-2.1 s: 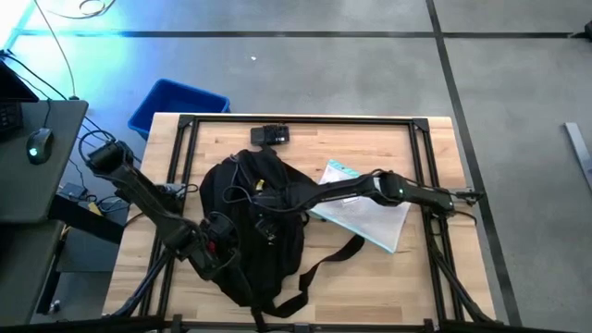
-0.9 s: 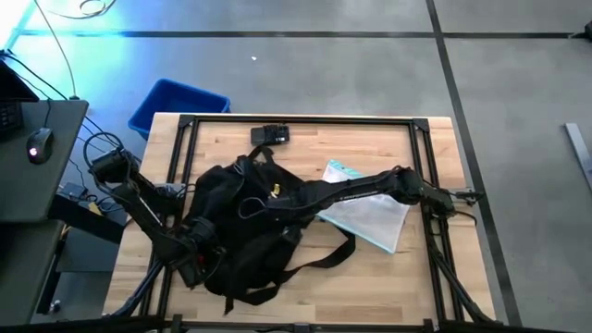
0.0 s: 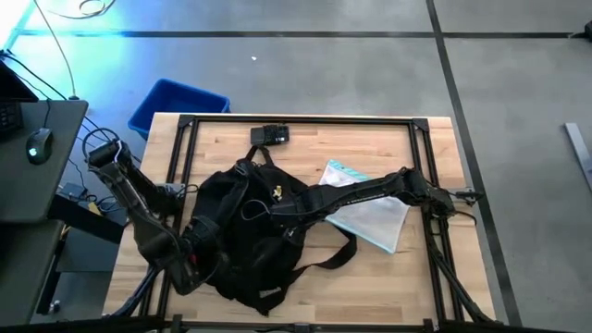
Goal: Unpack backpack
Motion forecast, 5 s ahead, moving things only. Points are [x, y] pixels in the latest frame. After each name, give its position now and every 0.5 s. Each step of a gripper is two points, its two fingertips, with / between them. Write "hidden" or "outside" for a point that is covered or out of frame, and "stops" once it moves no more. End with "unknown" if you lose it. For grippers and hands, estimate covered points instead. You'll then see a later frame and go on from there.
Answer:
robot's left gripper: [227, 246]/[227, 246] [222, 248]/[223, 249] [244, 222]/[245, 222] [233, 217]/[233, 217] [208, 215]/[208, 215] [222, 213]/[222, 213] [229, 204]/[229, 204] [215, 196]/[215, 196] [225, 200]/[225, 200] [233, 209]/[233, 209] [229, 219]/[229, 219]
robot's right gripper: [303, 217]/[303, 217] [307, 220]/[308, 218] [278, 224]/[283, 211] [268, 207]/[273, 200] [289, 186]/[293, 181] [272, 219]/[274, 214] [257, 195]/[260, 191] [285, 177]/[286, 175] [287, 189]/[289, 180] [332, 247]/[327, 228] [322, 246]/[325, 228]

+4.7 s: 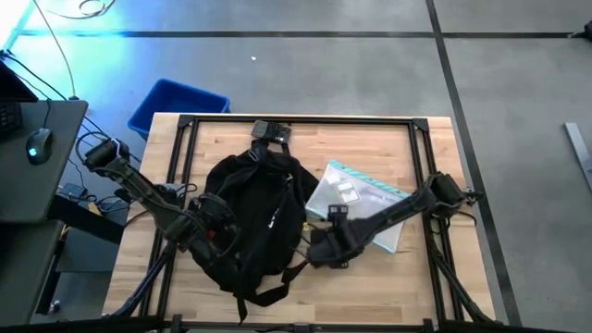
translucent zip pouch with teal trim: [360, 205] [360, 205] [360, 205] [360, 205] [360, 205] [360, 205] [361, 204] [365, 200] [362, 200] [358, 200] [341, 190]
robot's left gripper: [232, 213]/[232, 213] [229, 219]/[229, 219] [230, 215]/[230, 215] [234, 217]/[234, 217] [237, 219]/[237, 219] [239, 222]/[239, 222] [241, 224]/[241, 224] [242, 223]/[242, 223] [243, 225]/[243, 225] stops
robot's right gripper: [332, 242]/[332, 222] [319, 248]/[322, 229] [322, 241]/[325, 222] [321, 243]/[324, 224] [312, 246]/[316, 227] [312, 236]/[316, 218] [321, 229]/[325, 212] [333, 222]/[338, 206] [347, 212]/[350, 205] [336, 202]/[336, 202] [331, 177]/[331, 177]

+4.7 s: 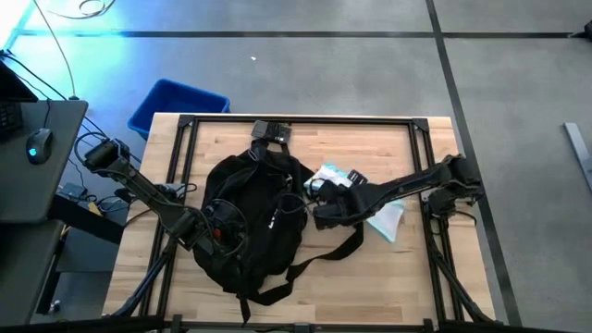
black backpack: [251, 222] [250, 222] [250, 222] [250, 222] [250, 224] [251, 226] [252, 227] [251, 231] [247, 236] [242, 242] [238, 244]
translucent zip pouch with teal trim: [357, 200] [331, 184] [304, 168] [266, 164] [252, 188] [256, 204] [240, 201] [268, 228] [268, 241] [261, 251] [257, 252]
robot's left gripper: [246, 225]/[246, 225] [251, 226]/[251, 226] [256, 209]/[256, 209] [235, 187]/[235, 187] [224, 202]/[224, 202] [225, 200]/[225, 200] [228, 193]/[228, 193] [231, 199]/[231, 199] [221, 210]/[223, 212] [210, 226]/[220, 236] [216, 228]/[220, 232]
robot's right gripper: [334, 193]/[334, 193] [325, 166]/[325, 166] [297, 148]/[297, 148] [266, 125]/[266, 125] [243, 150]/[243, 150] [254, 183]/[254, 183] [246, 181]/[246, 181] [298, 225]/[298, 225] [278, 249]/[278, 249] [279, 255]/[279, 255] [268, 255]/[268, 255]

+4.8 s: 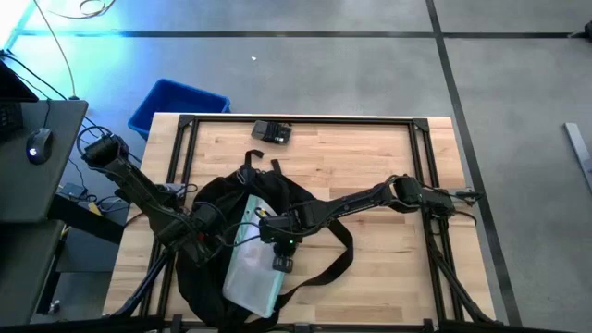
black backpack: [239, 245] [238, 243] [237, 241] [234, 241] [231, 243] [227, 246] [216, 248] stops
translucent zip pouch with teal trim: [256, 256] [257, 245] [258, 234] [256, 230] [251, 233] [247, 242] [233, 243] [225, 241] [211, 241] [207, 243] [209, 248]
robot's left gripper: [205, 224]/[217, 233] [229, 228]/[229, 228] [246, 225]/[246, 225] [249, 221]/[249, 221] [244, 223]/[244, 223] [240, 241]/[240, 241] [235, 252]/[235, 252] [226, 254]/[226, 254] [194, 257]/[194, 257] [184, 260]/[184, 260] [187, 268]/[187, 268]
robot's right gripper: [277, 254]/[277, 254] [263, 247]/[263, 247] [254, 220]/[254, 220] [253, 212]/[253, 212] [257, 216]/[260, 209] [277, 246]/[272, 232] [221, 237]/[225, 228] [226, 234]/[229, 226] [241, 264]/[238, 255] [241, 273]/[238, 260] [236, 271]/[233, 259]

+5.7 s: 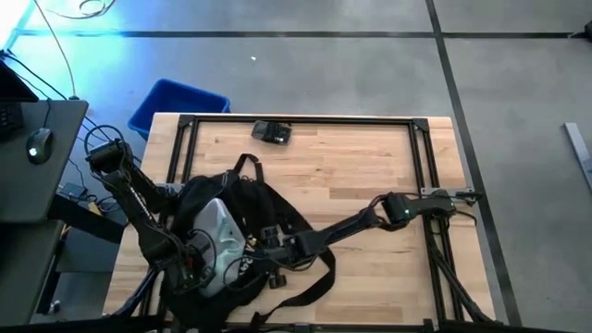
black backpack: [223, 250] [237, 245] [246, 244] [248, 248] [249, 252] [254, 251] [259, 250] stops
translucent zip pouch with teal trim: [216, 247] [231, 244] [242, 243] [248, 245] [253, 248] [257, 245] [261, 243] [264, 241] [267, 240] stops
robot's left gripper: [199, 269]/[200, 269] [226, 269]/[226, 269] [250, 273]/[250, 273] [241, 274]/[241, 274] [257, 251]/[257, 251] [262, 213]/[262, 213] [264, 204]/[264, 204] [252, 217]/[252, 217] [258, 222]/[258, 222] [264, 215]/[264, 215] [254, 202]/[254, 202]
robot's right gripper: [258, 259]/[258, 259] [271, 234]/[271, 234] [272, 221]/[272, 221] [268, 224]/[268, 222] [278, 233]/[283, 215] [278, 230]/[284, 217] [293, 211]/[293, 211] [290, 197]/[290, 197] [273, 216]/[274, 214] [275, 215]/[279, 197] [282, 205]/[282, 205]

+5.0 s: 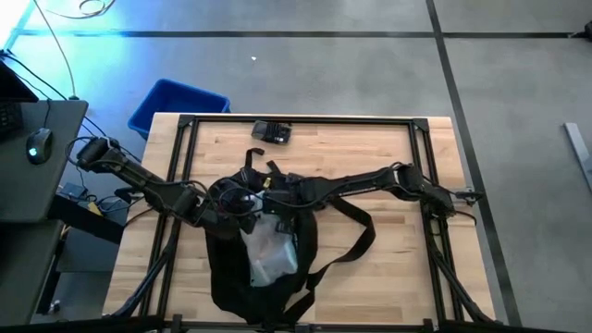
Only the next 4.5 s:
black backpack: [261, 248] [261, 248] [261, 248] [261, 248] [258, 246] [258, 246] [252, 246] [247, 247] stops
translucent zip pouch with teal trim: [268, 239] [269, 238] [270, 238] [271, 238] [268, 236] [268, 236] [261, 237] [254, 238] stops
robot's left gripper: [254, 202]/[254, 202] [263, 200]/[263, 200] [267, 207]/[267, 207] [259, 216]/[259, 216] [253, 214]/[253, 214] [253, 214]/[253, 214] [241, 219]/[241, 219] [254, 255]/[254, 255] [262, 277]/[262, 277] [259, 274]/[259, 274]
robot's right gripper: [282, 205]/[282, 205] [281, 195]/[281, 195] [282, 206]/[282, 206] [278, 213]/[284, 197] [282, 201]/[282, 201] [267, 203]/[267, 203] [283, 270]/[281, 266] [283, 306]/[274, 296] [285, 289]/[279, 281] [293, 286]/[293, 286]

